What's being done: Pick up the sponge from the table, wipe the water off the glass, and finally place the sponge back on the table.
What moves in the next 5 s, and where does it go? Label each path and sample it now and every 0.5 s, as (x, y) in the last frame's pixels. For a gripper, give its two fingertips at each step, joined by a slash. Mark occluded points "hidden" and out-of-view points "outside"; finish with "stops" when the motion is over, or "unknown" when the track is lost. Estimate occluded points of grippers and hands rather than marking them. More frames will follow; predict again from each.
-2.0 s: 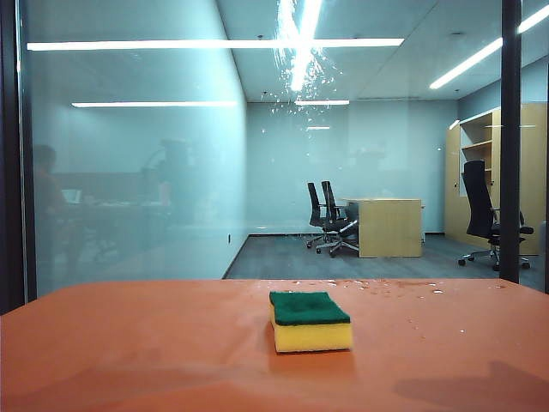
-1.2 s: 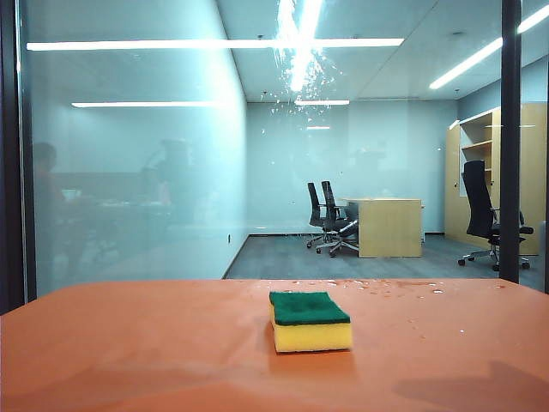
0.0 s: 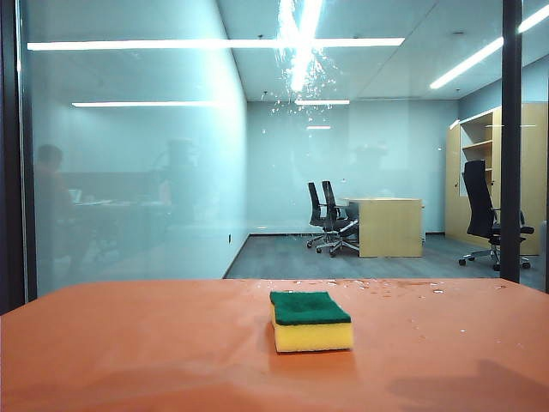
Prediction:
green and yellow sponge: (310, 321) (310, 321) (310, 321) (310, 321) (310, 321) (310, 321) (310, 321) (308, 321) (304, 323) (297, 302) (306, 225)
robot's left gripper: outside (9, 158)/(9, 158) (14, 160)/(14, 160) (14, 166)/(14, 166) (14, 166)/(14, 166) (14, 166)/(14, 166) (14, 169)/(14, 169) stops
robot's right gripper: outside outside (506, 92)/(535, 104) (409, 151)/(463, 186) (384, 193)/(434, 227) (336, 234)/(384, 264) (293, 289)/(344, 318) (291, 298)/(343, 326) (300, 329)/(305, 332) (294, 307)/(296, 308) (307, 216)/(309, 217)

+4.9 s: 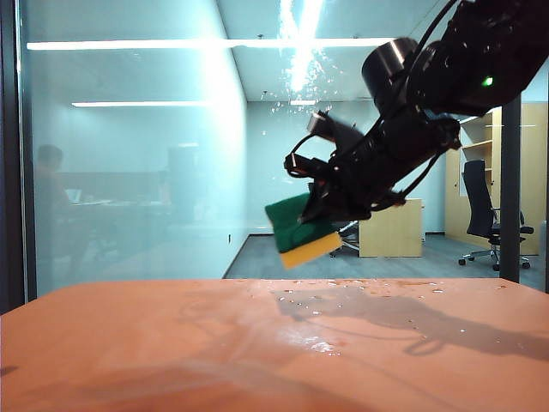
green and yellow sponge: (303, 230) (325, 189) (344, 115) (341, 76) (347, 70) (334, 102) (333, 58) (331, 15) (304, 59) (283, 145) (289, 113)
robot's right gripper: (300, 221)/(302, 222) (322, 175)/(324, 175) (342, 96)/(344, 96) (336, 65)/(338, 65) (347, 61)/(348, 61) (330, 132)/(331, 132) (326, 125)/(327, 124) (327, 4)/(328, 4) (306, 40)/(308, 40) (282, 140)/(283, 140) (287, 121)/(289, 121)

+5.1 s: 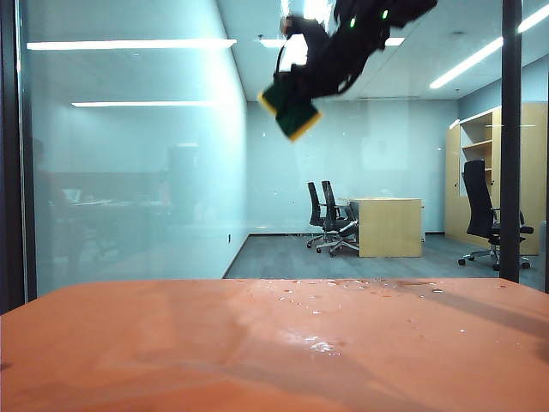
green and yellow sponge: (290, 108) (316, 45) (315, 83) (317, 155) (319, 168) (323, 130) (383, 92) (425, 81) (394, 159) (347, 241) (321, 294)
robot's right gripper: (289, 101)/(291, 100) (313, 31)/(315, 31) (313, 72)/(315, 71) (315, 149)/(317, 149) (316, 159)/(318, 159) (320, 120)/(321, 120) (369, 57)/(370, 57) (447, 52)/(450, 52) (416, 143)/(419, 144) (348, 232)/(350, 234) (316, 265)/(336, 288)

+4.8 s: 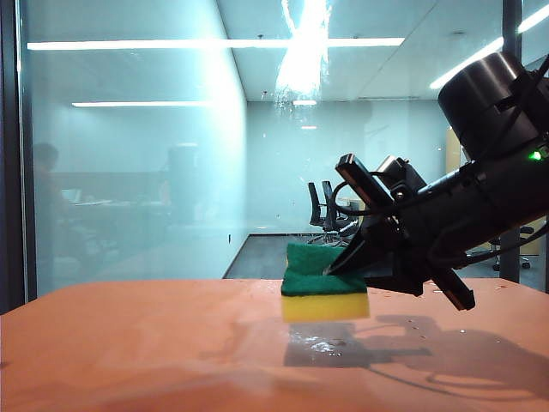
green and yellow sponge: (324, 284) (314, 317) (310, 331) stops
robot's left gripper: (5, 170)/(5, 170) (5, 170)/(5, 170) (5, 165)/(5, 165) (5, 165)/(5, 165) (5, 163)/(5, 163) outside outside outside outside outside outside
robot's right gripper: (326, 276)/(328, 279) (316, 251)/(340, 275) (343, 220)/(344, 220) (428, 127)/(429, 127) (518, 56)/(520, 56) outside outside outside outside outside outside

